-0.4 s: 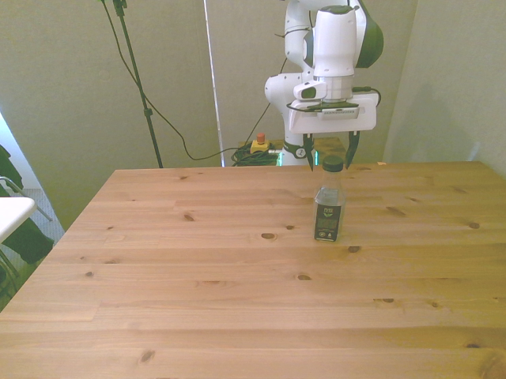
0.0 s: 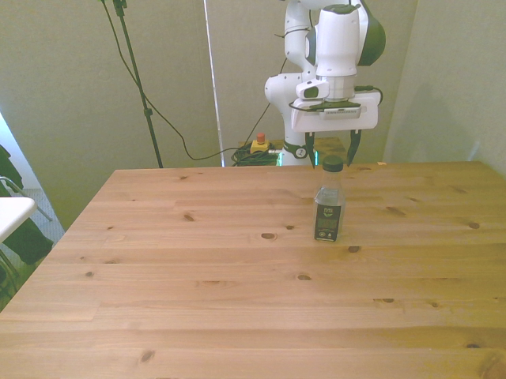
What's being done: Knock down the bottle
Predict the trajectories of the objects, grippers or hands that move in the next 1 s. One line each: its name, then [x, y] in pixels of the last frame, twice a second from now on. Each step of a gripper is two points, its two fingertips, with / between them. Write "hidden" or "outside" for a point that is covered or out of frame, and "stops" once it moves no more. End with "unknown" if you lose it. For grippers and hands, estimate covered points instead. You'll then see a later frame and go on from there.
robot gripper: [314, 168]/[348, 167] [330, 155]/[357, 155] [331, 164]/[342, 165]

